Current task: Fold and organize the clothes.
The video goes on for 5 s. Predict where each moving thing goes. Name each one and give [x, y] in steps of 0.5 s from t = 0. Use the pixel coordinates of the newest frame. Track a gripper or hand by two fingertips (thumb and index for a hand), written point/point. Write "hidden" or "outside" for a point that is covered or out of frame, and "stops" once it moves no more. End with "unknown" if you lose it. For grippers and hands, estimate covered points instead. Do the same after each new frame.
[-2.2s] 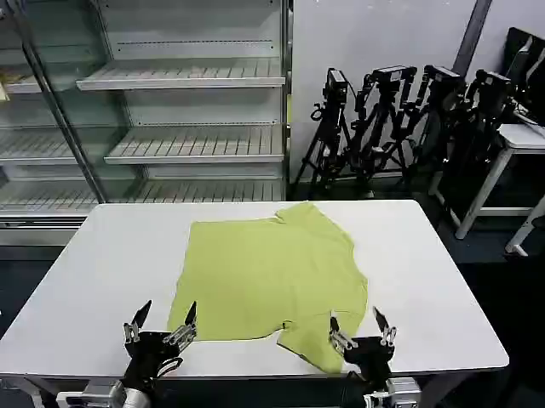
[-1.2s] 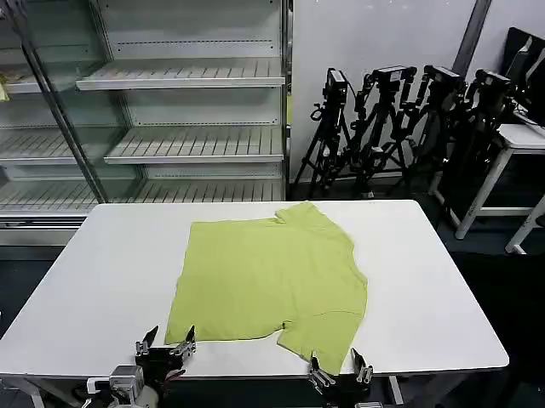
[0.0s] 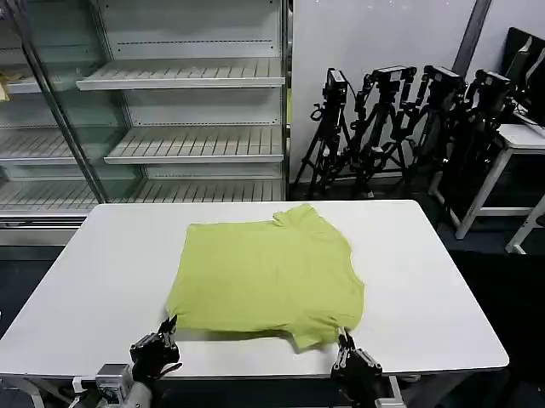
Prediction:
lime green T-shirt: [271, 275] [270, 269] [270, 262] [269, 257] [269, 257] [269, 257] [269, 257] [269, 257] [269, 257] [270, 267] [270, 281]
robot's left gripper: [175, 315]/[177, 315] [184, 300]/[184, 300] [180, 283]/[181, 283] [182, 277]/[183, 277] [184, 272]/[185, 272] [168, 272]/[198, 273] [166, 283]/[196, 283] [177, 283]/[185, 283] [179, 287]/[181, 287] [181, 291]/[183, 291] [179, 306]/[180, 306]
robot's right gripper: [342, 312]/[342, 312] [340, 278]/[340, 278] [328, 257]/[328, 257] [322, 251]/[322, 251] [320, 249]/[320, 249] [307, 255]/[335, 251] [322, 263]/[351, 260] [334, 275]/[362, 274] [346, 280]/[346, 280] [350, 282]/[350, 282] [357, 299]/[357, 299]

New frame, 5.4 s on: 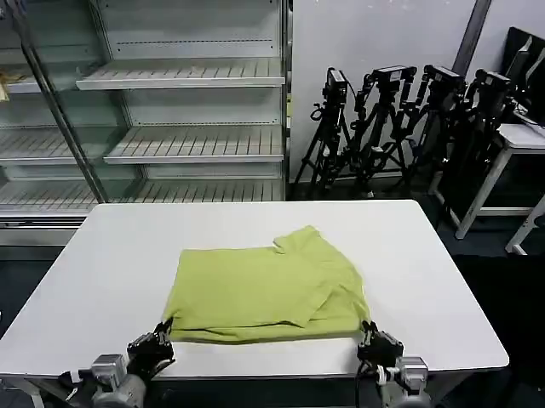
lime green T-shirt: [271, 292] [271, 304] stops
human hand: outside outside outside outside outside outside outside [504, 151]/[500, 159] [478, 172]/[478, 180] [469, 177]/[470, 184] [476, 179]/[476, 186]
robot's left gripper: [169, 323]/[171, 323] [146, 336]/[182, 336] [129, 308]/[165, 309] [143, 278]/[176, 280] [161, 266]/[190, 267] [171, 256]/[197, 257] [182, 255]/[183, 255] [183, 263]/[184, 263] [183, 253]/[184, 253] [172, 244]/[189, 244] [171, 255]/[198, 255]
robot's right gripper: [361, 323]/[365, 323] [353, 329]/[388, 326] [360, 296]/[395, 292] [338, 255]/[370, 253] [314, 240]/[341, 238] [306, 237]/[331, 236] [312, 239]/[312, 239] [310, 242]/[310, 242] [311, 239]/[311, 239] [298, 230]/[324, 229] [307, 231]/[332, 229]

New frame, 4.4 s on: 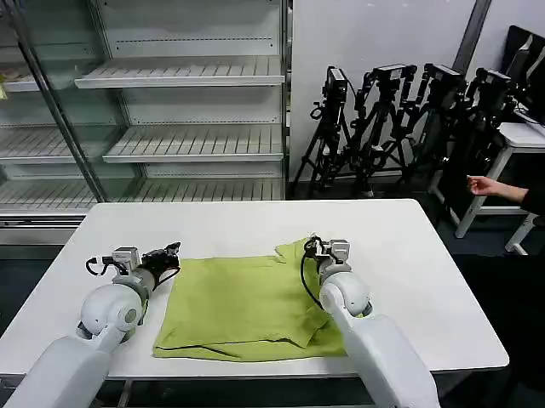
lime green T-shirt: [271, 306] [271, 306] [271, 306] [271, 306] [270, 305] [267, 304] [265, 303] [263, 308] [263, 319] [267, 323] [267, 324]
human hand: [468, 176]/[468, 184] [476, 179]/[476, 186] outside outside outside outside outside outside [500, 233]/[503, 239] [483, 240]/[486, 246] [473, 244]/[478, 252]
robot's left gripper: [178, 243]/[180, 243] [170, 254]/[198, 254] [174, 260]/[201, 260] [189, 261]/[191, 261] [188, 262]/[189, 262] [184, 255]/[186, 255] [179, 253]/[180, 253] [180, 264]/[182, 264] [181, 287]/[183, 287] [164, 306]/[195, 312] [156, 306]/[189, 308]
robot's right gripper: [311, 231]/[312, 231] [306, 230]/[331, 228] [305, 236]/[330, 233] [316, 240]/[316, 240] [312, 245]/[312, 245] [308, 238]/[308, 238] [317, 223]/[317, 223] [332, 240]/[332, 240] [342, 266]/[342, 266] [328, 283]/[358, 280] [334, 287]/[366, 283]

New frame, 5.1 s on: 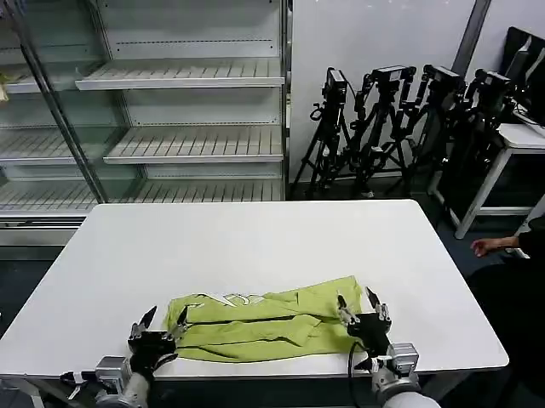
lime green T-shirt: [267, 324] [267, 324] [267, 324] [250, 323] [207, 320] [212, 319] [232, 316] [243, 316] stops
human hand: [472, 245]/[477, 253] [478, 244]/[481, 253] [489, 244]/[492, 251] [495, 245]/[499, 252] [491, 248]/[496, 255] [471, 247]/[477, 254] [470, 247]/[476, 256] [489, 247]/[495, 254] [507, 249]/[512, 253] [513, 250]/[518, 253] [483, 249]/[489, 258]
robot's left gripper: [156, 309]/[189, 310] [174, 320]/[189, 318] [181, 322]/[183, 321] [170, 321]/[172, 320] [106, 309]/[108, 308] [134, 286]/[135, 285] [210, 281]/[211, 280] [253, 298]/[271, 284] [254, 295]/[276, 286] [203, 304]/[227, 294] [180, 314]/[203, 302]
robot's right gripper: [333, 289]/[365, 286] [333, 295]/[366, 292] [337, 297]/[370, 295] [341, 294]/[375, 293] [344, 293]/[378, 291] [352, 296]/[388, 294] [365, 302]/[402, 301] [373, 304]/[410, 304] [373, 302]/[409, 302] [361, 299]/[396, 298] [361, 298]/[396, 297]

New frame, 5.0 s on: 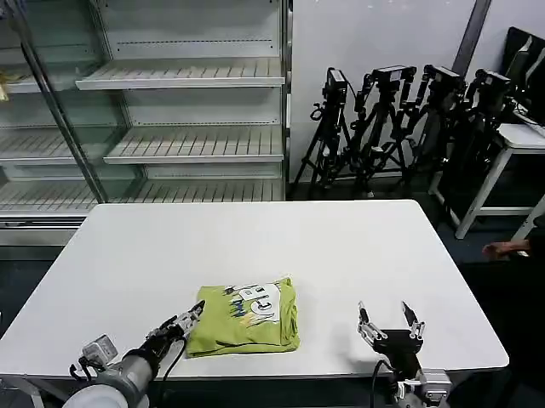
lime green T-shirt: [245, 318] [245, 318] [250, 317] [255, 317] [218, 311] [111, 264] [107, 258] [172, 285] [211, 286] [242, 282] [247, 284]
human hand: [483, 249]/[489, 258] [478, 254]/[486, 261] [500, 251]/[506, 255] [524, 251]/[529, 253] [512, 251]/[518, 255] [488, 253]/[497, 258] [480, 254]/[491, 259] stops
robot's left gripper: [180, 314]/[203, 302] [196, 315]/[216, 301] [218, 309]/[219, 308] [219, 310]/[220, 309] [201, 301]/[202, 300] [79, 251]/[81, 250] [107, 243]/[110, 243] [203, 274]/[205, 275] [253, 275]/[255, 275] [274, 257]/[301, 263] [236, 246]/[265, 252]
robot's right gripper: [361, 298]/[396, 297] [366, 298]/[402, 298] [367, 301]/[404, 301] [370, 300]/[409, 299] [370, 296]/[408, 296] [362, 290]/[400, 289] [362, 286]/[399, 286] [365, 287]/[404, 288] [367, 288]/[405, 289] [367, 285]/[405, 286] [363, 280]/[401, 278]

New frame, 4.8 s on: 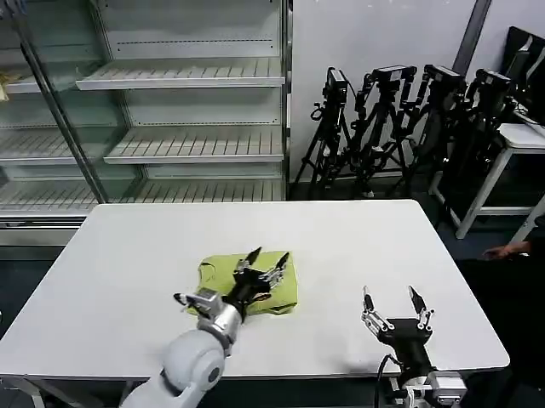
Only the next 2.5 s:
robot's left gripper: [263, 249]/[291, 255] [191, 257]/[223, 261] [164, 276]/[200, 280] [155, 283]/[192, 286] stops
robot's right gripper: [365, 283]/[403, 282] [357, 279]/[395, 277] [350, 279]/[387, 277] [349, 277]/[386, 274] stops

